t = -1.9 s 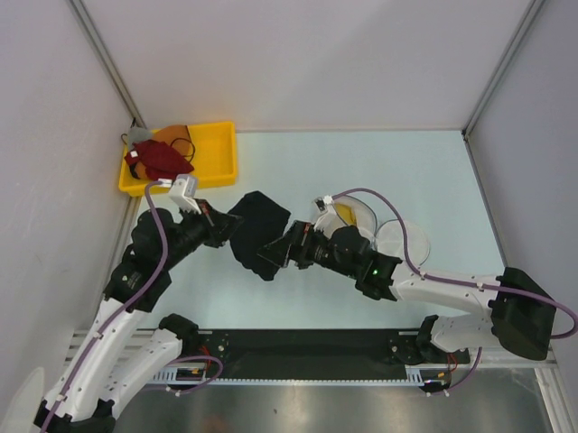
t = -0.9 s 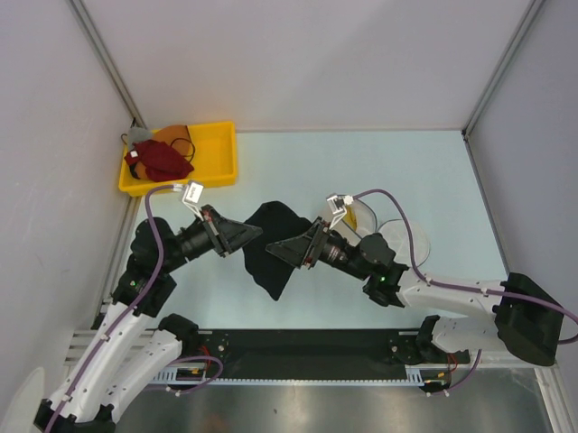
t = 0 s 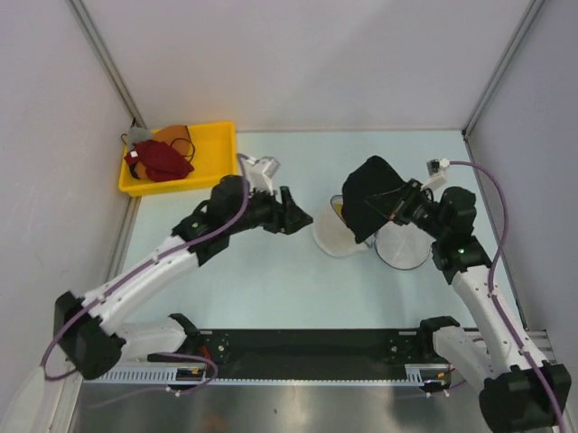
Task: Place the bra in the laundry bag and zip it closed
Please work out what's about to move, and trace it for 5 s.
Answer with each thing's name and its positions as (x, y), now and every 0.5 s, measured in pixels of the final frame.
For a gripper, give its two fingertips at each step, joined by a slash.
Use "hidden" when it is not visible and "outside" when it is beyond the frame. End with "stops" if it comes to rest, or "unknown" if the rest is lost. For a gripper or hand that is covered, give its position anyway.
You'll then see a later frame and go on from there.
black bra: (372, 197) (385, 203) (369, 208) (353, 223) (348, 238) (351, 238) (352, 230) (346, 225) (334, 219) (333, 218) (339, 220)
white mesh laundry bag: (369, 233) (369, 233) (369, 233) (367, 236) (364, 241) (364, 241) (360, 233) (355, 227) (354, 223) (356, 220) (357, 220)
robot's left gripper: (295, 214)/(311, 218) (332, 192)/(349, 197) (334, 200)/(337, 201) (334, 207)/(334, 207) (336, 209)/(336, 209) (343, 214)/(343, 214) (340, 219)/(341, 219) (297, 194)/(306, 194) (306, 221)/(309, 221) (299, 224)/(310, 225) (319, 203)/(324, 205)
robot's right gripper: (367, 198)/(368, 199) (384, 206)/(384, 206) (372, 210)/(372, 211) (349, 225)/(349, 226) (343, 240)/(343, 241) (349, 239)/(349, 240) (343, 223)/(343, 224) (341, 224)/(342, 225) (334, 218)/(334, 219) (327, 220)/(327, 221) (326, 215)/(336, 223)

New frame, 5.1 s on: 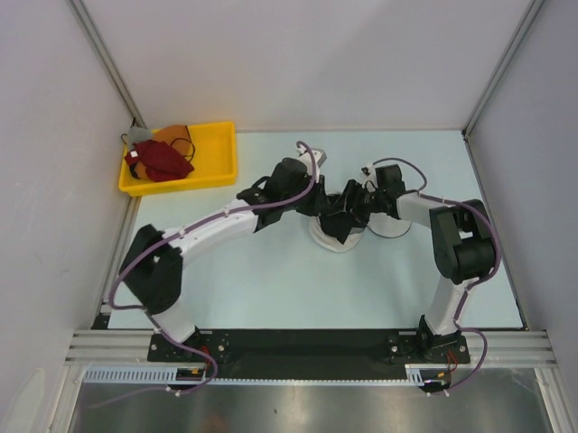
white mesh laundry bag: (358, 220) (359, 220) (357, 221) (356, 221) (354, 222) (350, 225) (351, 226) (357, 227) (357, 227) (351, 218) (346, 214)
robot's left gripper: (325, 204)/(329, 205) (340, 204)/(343, 204) (352, 210)/(355, 210) (351, 215)/(354, 216) (347, 220)/(348, 220) (343, 224)/(345, 225) (337, 214)/(346, 217) (346, 222)/(353, 224) (343, 225)/(350, 227) (331, 213)/(343, 217) (277, 206)/(292, 209)
robot's right gripper: (328, 214)/(339, 222) (347, 208)/(364, 220) (364, 231)/(376, 246) (358, 225)/(366, 239) (360, 229)/(360, 229) (364, 226)/(364, 226) (357, 232)/(363, 236) (374, 229)/(387, 251) (390, 226)/(398, 248) (392, 211)/(392, 211) (334, 216)/(338, 214)

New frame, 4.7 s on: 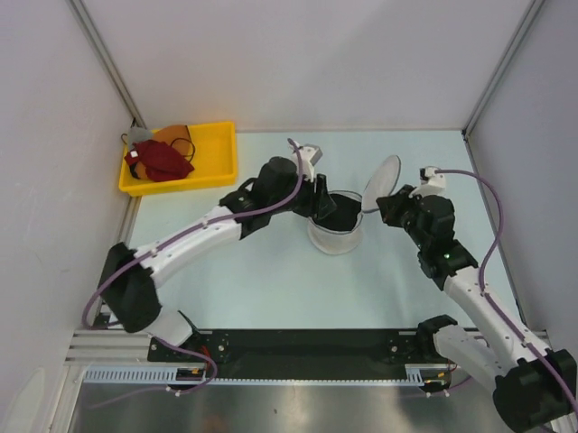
white mesh laundry bag: (349, 213) (345, 214) (342, 216) (340, 216) (340, 216) (339, 224) (339, 237) (341, 241) (343, 239) (342, 237) (339, 244)
robot's left gripper: (322, 202)/(335, 206) (263, 211)/(280, 212) (298, 224)/(315, 228) (339, 215)/(354, 220) (344, 233)/(356, 239) (339, 241)/(355, 248) (350, 243)/(356, 245) (345, 243)/(355, 245) (342, 244)/(352, 246) (335, 245)/(335, 245) (334, 250)/(334, 250)
robot's right gripper: (379, 199)/(380, 199) (316, 233)/(330, 223) (363, 198)/(392, 203) (370, 202)/(383, 222) (358, 201)/(362, 211) (356, 208)/(357, 211) (349, 221)/(351, 223) (349, 225)/(351, 227) (350, 226)/(351, 227) (343, 230)/(351, 237) (340, 237)/(353, 248)

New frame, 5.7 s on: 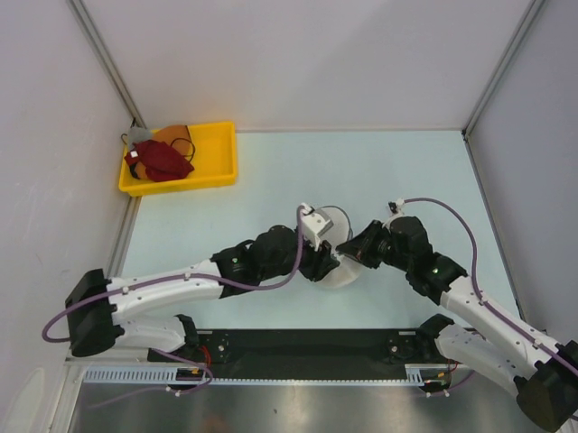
robot's left gripper: (328, 251)/(338, 261) (329, 261)/(336, 264) (331, 265)/(344, 269) (335, 265)/(344, 267) (339, 257)/(340, 257) (334, 259)/(334, 259) (333, 265)/(344, 267) (329, 262)/(342, 260) (329, 256)/(337, 256) (334, 254)/(336, 254) (334, 257)/(336, 257)

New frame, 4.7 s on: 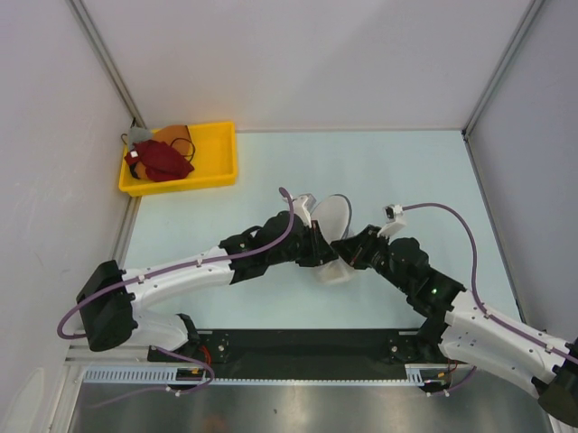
white mesh laundry bag: (333, 239) (332, 242) (332, 243) (333, 243) (331, 240) (322, 239) (322, 258) (322, 261) (320, 265) (319, 268) (317, 269)
robot's left gripper: (334, 254)/(335, 254) (335, 257)/(336, 257) (333, 258)/(337, 258) (334, 258)/(336, 258) (322, 259)/(322, 259) (314, 262)/(315, 262) (314, 259)/(314, 259) (324, 267)/(324, 267) (320, 274)/(320, 274) (315, 270)/(315, 270) (315, 268)/(315, 268)
robot's right gripper: (332, 243)/(333, 243) (332, 245)/(333, 245) (332, 245)/(332, 245) (332, 244)/(333, 245) (338, 241)/(338, 241) (340, 239)/(341, 239) (337, 228)/(355, 238) (327, 270)/(342, 266) (320, 272)/(329, 263) (320, 279)/(322, 277) (316, 277)/(316, 277)

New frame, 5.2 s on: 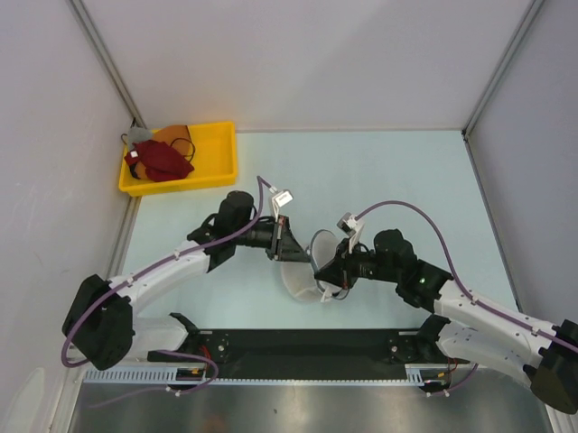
white mesh laundry bag: (315, 268) (300, 261) (301, 245) (312, 253) (317, 260) (319, 263) (327, 260) (321, 243) (320, 240) (321, 245) (322, 251)
robot's left gripper: (310, 258)/(310, 258) (297, 235)/(297, 235) (290, 242)/(290, 242) (317, 262)/(317, 262) (328, 273)/(328, 273) (331, 278)/(331, 278) (315, 269)/(315, 269) (310, 269)/(310, 269) (326, 273)/(326, 273) stops
robot's right gripper: (316, 275)/(316, 275) (318, 254)/(318, 254) (304, 219)/(304, 219) (339, 232)/(358, 237) (341, 256)/(349, 273) (334, 261)/(336, 268) (346, 261)/(346, 261) (345, 231)/(345, 231) (339, 215)/(356, 224) (339, 257)/(352, 268) (341, 253)/(341, 253)

